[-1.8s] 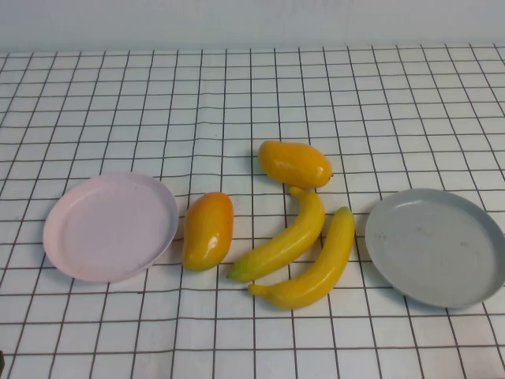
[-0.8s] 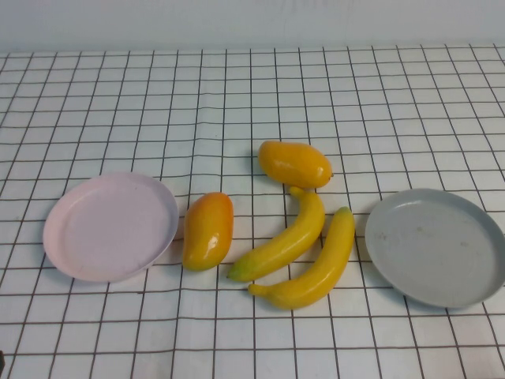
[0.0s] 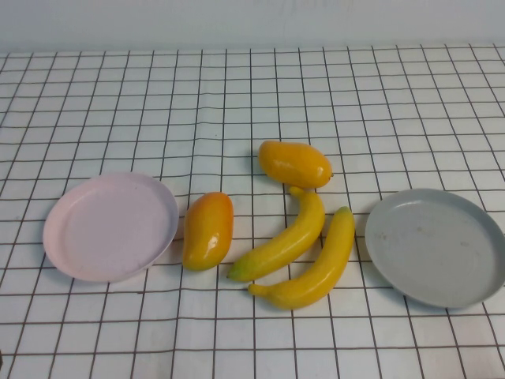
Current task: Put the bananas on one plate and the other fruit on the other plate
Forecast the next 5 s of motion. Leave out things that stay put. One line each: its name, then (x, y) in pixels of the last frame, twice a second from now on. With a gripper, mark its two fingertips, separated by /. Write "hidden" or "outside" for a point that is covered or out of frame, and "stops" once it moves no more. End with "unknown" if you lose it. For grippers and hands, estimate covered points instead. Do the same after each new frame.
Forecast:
orange-yellow mango: (208, 231) (208, 231) (208, 231) (208, 231) (208, 231) (207, 230) (201, 227) (137, 178) (89, 200) (94, 225) (95, 227)
robot's left gripper: outside outside outside (59, 226)/(77, 235) (175, 193)/(223, 214) (190, 214)/(235, 228) (186, 218)/(224, 227) (131, 146)/(174, 157) (61, 192)/(105, 197) (76, 199)/(122, 212) (124, 114)/(157, 147)

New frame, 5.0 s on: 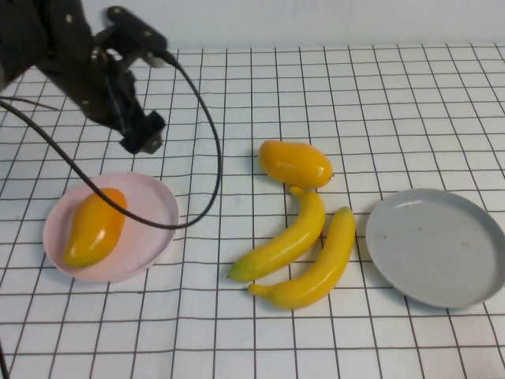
orange-yellow mango: (95, 227) (95, 227) (95, 227) (95, 227) (95, 227) (95, 227) (91, 229) (81, 230) (81, 227) stops
orange-yellow mango: (295, 164) (295, 164) (295, 164) (281, 146) (267, 128) (189, 157) (134, 213) (141, 227) stops
robot's left gripper: (124, 114)/(157, 147) (271, 119)/(275, 164) (290, 143)/(291, 185) (290, 142)/(294, 183) (286, 138)/(297, 167) (180, 152)/(209, 172) (118, 209)/(155, 219) (110, 218)/(159, 225) (101, 152)/(145, 164) (50, 217)/(51, 217) outside

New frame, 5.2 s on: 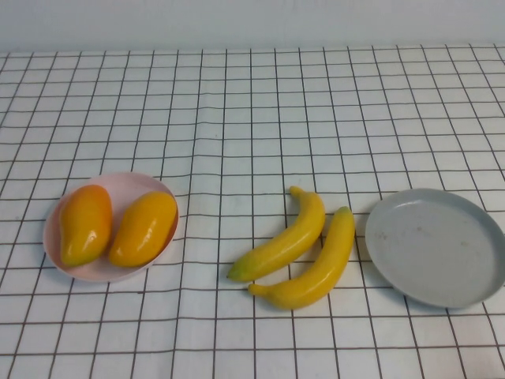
robot's right gripper: outside outside outside outside outside outside outside outside outside (490, 337)/(490, 337) (346, 289)/(346, 289)

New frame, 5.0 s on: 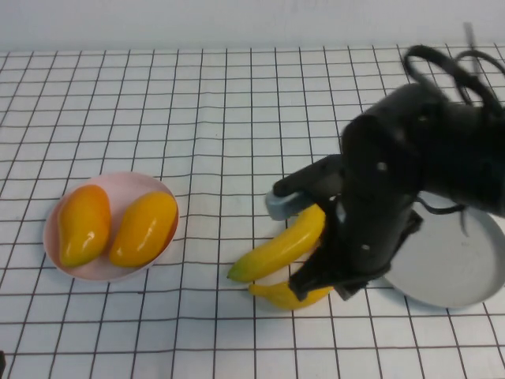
yellow banana: (317, 269) (317, 269) (317, 269) (345, 257) (456, 215) (472, 239) stops
yellow banana: (286, 240) (286, 240) (286, 240) (266, 235) (266, 235) (266, 235) (266, 235) (266, 235) (266, 235) (266, 235) (277, 242)
robot's right gripper: (346, 289)/(346, 289) (347, 248)/(375, 243) (317, 257)/(352, 258) (314, 241)/(338, 238) (459, 203)/(484, 194) (459, 236)/(482, 225) (404, 179)/(429, 175) (271, 210)/(295, 206) (256, 213)/(279, 210) (271, 215)/(302, 209) (271, 231)/(293, 228)

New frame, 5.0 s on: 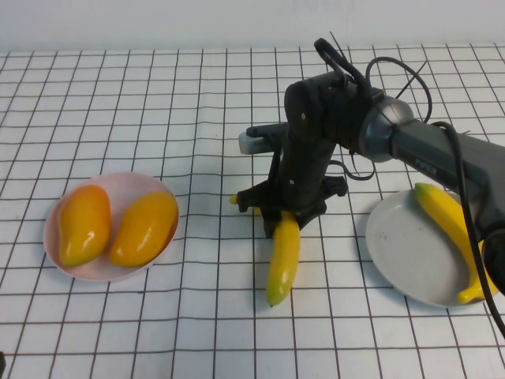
yellow banana: (277, 242) (304, 185) (415, 212) (443, 218) (430, 235) (425, 242) stops
robot's right gripper: (271, 231)/(293, 228) (293, 173)/(316, 163) (414, 211)/(437, 201) (422, 208)/(443, 197) (418, 229)/(443, 216) (407, 159)/(408, 159) outside outside outside outside outside

